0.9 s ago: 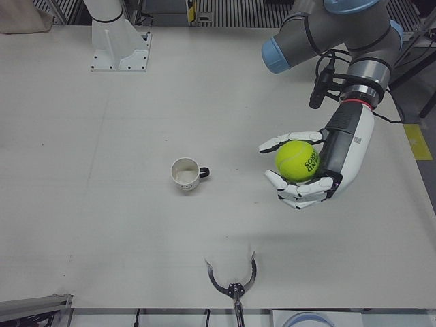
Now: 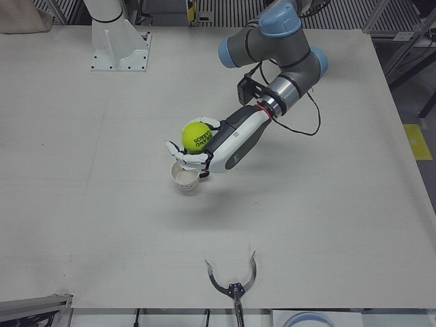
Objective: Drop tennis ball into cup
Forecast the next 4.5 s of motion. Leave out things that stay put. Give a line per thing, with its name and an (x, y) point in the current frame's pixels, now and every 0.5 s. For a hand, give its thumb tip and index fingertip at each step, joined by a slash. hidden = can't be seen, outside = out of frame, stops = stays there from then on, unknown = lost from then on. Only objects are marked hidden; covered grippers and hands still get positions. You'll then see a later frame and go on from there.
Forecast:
yellow tennis ball: (197, 138) (195, 138) (193, 138) (182, 146) (170, 154) (178, 160) (184, 166) (185, 173) (186, 177) (186, 177)
robot hand: (183, 130)/(166, 142) (182, 130)/(166, 145) (182, 129)/(165, 148) (171, 136)/(155, 155) (159, 143)/(143, 162) (164, 141)/(152, 181) (165, 138)/(156, 195) (159, 136)/(149, 199) (195, 150)/(206, 238) (274, 179)/(328, 311)

